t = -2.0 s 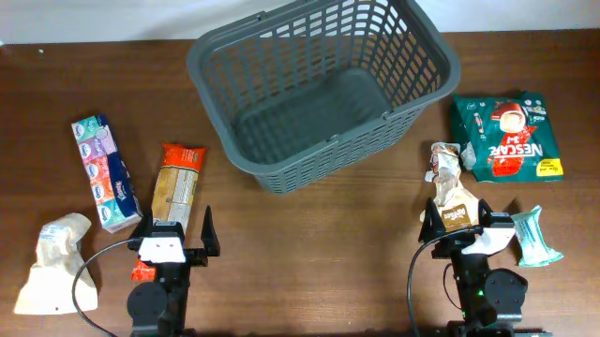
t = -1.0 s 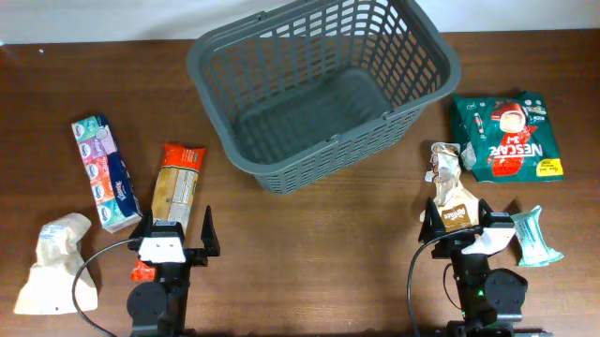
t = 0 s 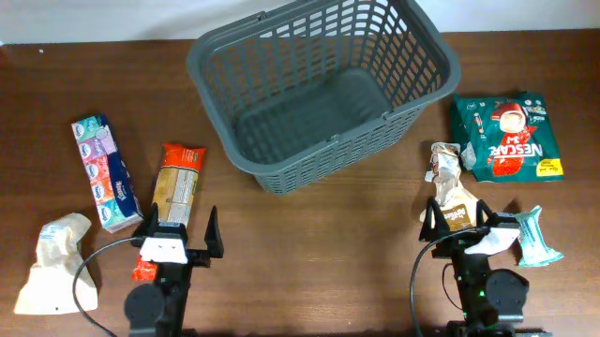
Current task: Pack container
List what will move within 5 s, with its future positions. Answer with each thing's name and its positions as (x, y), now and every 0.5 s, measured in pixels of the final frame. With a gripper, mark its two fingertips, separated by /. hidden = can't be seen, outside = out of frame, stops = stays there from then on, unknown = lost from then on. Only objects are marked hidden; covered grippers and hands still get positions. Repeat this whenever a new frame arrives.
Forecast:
robot's left gripper: (161, 207)/(212, 209) (128, 163)/(195, 174) (142, 136)/(219, 201) (220, 203)/(220, 203) (250, 260)/(250, 260) (305, 235)/(305, 235) (282, 188)/(282, 188) (288, 176)/(288, 176) (292, 179)/(292, 179) (306, 189)/(306, 189) (307, 191)/(307, 191)
robot's right gripper: (433, 199)/(477, 202) (475, 194)/(531, 194) (508, 221)/(566, 211) (530, 225)/(530, 225) (477, 131)/(477, 131) (463, 63)/(463, 63) (421, 93)/(421, 93) (422, 100)/(422, 100) (406, 102)/(406, 102) (403, 84)/(403, 84) (402, 79)/(402, 79)

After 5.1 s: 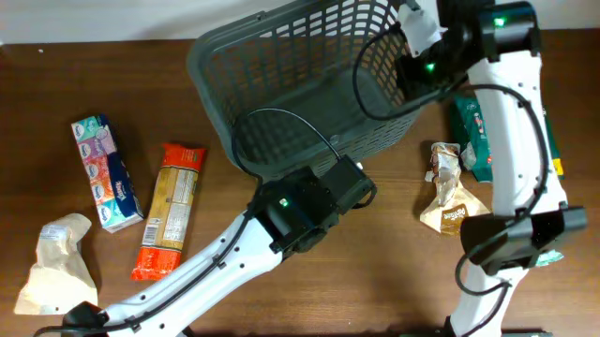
grey plastic basket: (323, 92) (319, 82) (317, 69) stops
green Nescafe bag: (506, 137) (506, 137) (506, 137) (506, 137) (506, 137) (506, 137) (506, 137) (506, 137) (506, 137) (508, 131) (512, 122)
robot's left gripper: (307, 191)/(307, 191) (289, 167)/(289, 167) (271, 140)/(271, 140) (274, 135)/(274, 135) (276, 132)/(276, 132) (244, 114)/(272, 140) (102, 132)/(168, 142) (89, 109)/(145, 102) (98, 104)/(151, 95) (98, 110)/(153, 101) (100, 115)/(155, 106)
robot's right gripper: (400, 84)/(400, 84) (400, 90)/(400, 90) (400, 95)/(400, 95) (401, 96)/(401, 96) (401, 98)/(401, 98) (397, 72)/(419, 65) (435, 60)/(491, 64) (532, 204)/(596, 241) (588, 187)/outside (598, 121)/outside (519, 128)/(538, 132)

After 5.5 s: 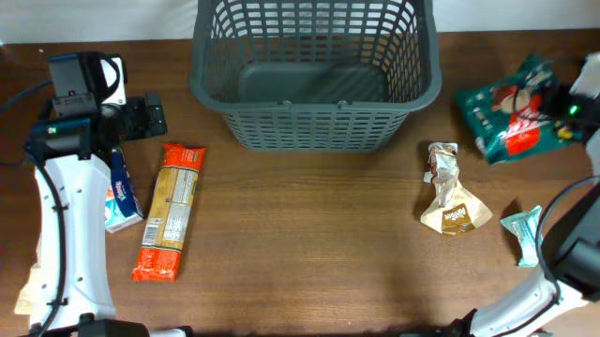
green Nescafe bag: (516, 112) (533, 23) (433, 32) (331, 59) (335, 58) (335, 66) (352, 68) (364, 66) stops
robot's right gripper: (544, 90)/(544, 90) outside outside (330, 1)/(330, 1) (346, 2)/(346, 2) (349, 28)/(349, 28) (350, 48)/(350, 48) (326, 31)/(369, 17) outside (533, 111)/(572, 146) (447, 163)/(492, 180)

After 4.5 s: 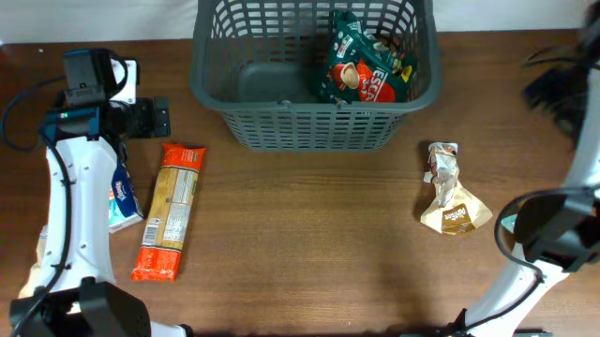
beige and brown pouch: (453, 193) (453, 193) (453, 193) (458, 160) (472, 105) hidden (258, 54) (274, 95) stops
robot's right gripper: (546, 100)/(583, 138) (448, 163)/(492, 180) (431, 185)/(472, 201) (443, 199)/(445, 199) (493, 97)/(493, 97) outside (253, 45)/(281, 34) outside/(435, 0) (579, 123)/(598, 170) (571, 188)/outside (497, 192)/(543, 196)

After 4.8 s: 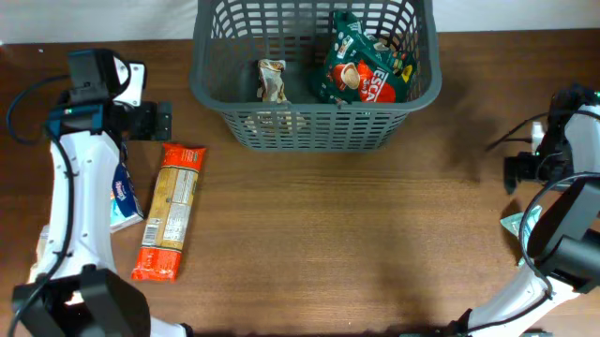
small teal packet: (532, 238) (532, 242) (529, 243) (530, 245) (522, 235) (529, 104) hidden (321, 28) (311, 81) (298, 103) (298, 103)
robot's left gripper: (113, 118)/(165, 120) (115, 119)/(166, 121) (114, 117)/(165, 119) (114, 116)/(165, 118) (113, 113)/(165, 115) (113, 113)/(165, 115) (118, 113)/(169, 115) (119, 113)/(170, 115) (119, 113)/(170, 115) (95, 118)/(148, 117) (31, 166)/(75, 142)
robot's right gripper: (512, 195)/(562, 199) (502, 208)/(542, 213) (508, 216)/(545, 216) (527, 238)/(565, 239) (515, 245)/(517, 245) (504, 127)/(505, 126) outside (305, 11)/(307, 9) (311, 49)/(337, 25) outside outside

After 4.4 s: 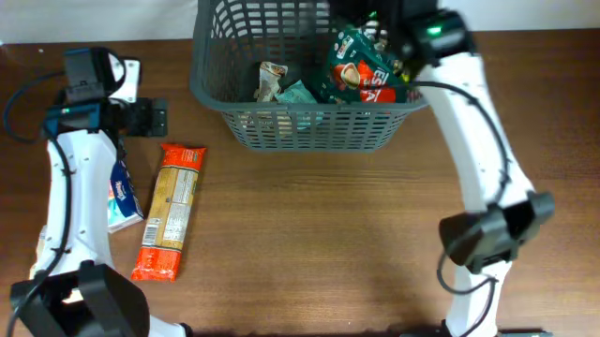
Kleenex tissue multipack: (106, 173) (106, 173) (106, 173) (106, 173) (106, 173) (106, 173) (108, 171) (108, 168) (107, 166) (107, 164) (105, 158)
robot's left gripper: (110, 114)/(162, 115) (17, 165)/(65, 141) (65, 140)/(106, 120) (90, 151)/(129, 133) (90, 153)/(129, 135) (79, 150)/(119, 132) (93, 161)/(128, 146) (100, 153)/(117, 146) (99, 151)/(116, 144) stops
robot's right gripper: outside outside (486, 12)/(566, 3) (488, 33)/(568, 24) outside outside outside outside (562, 219)/outside (499, 180)/(553, 207) (521, 219)/(572, 257)

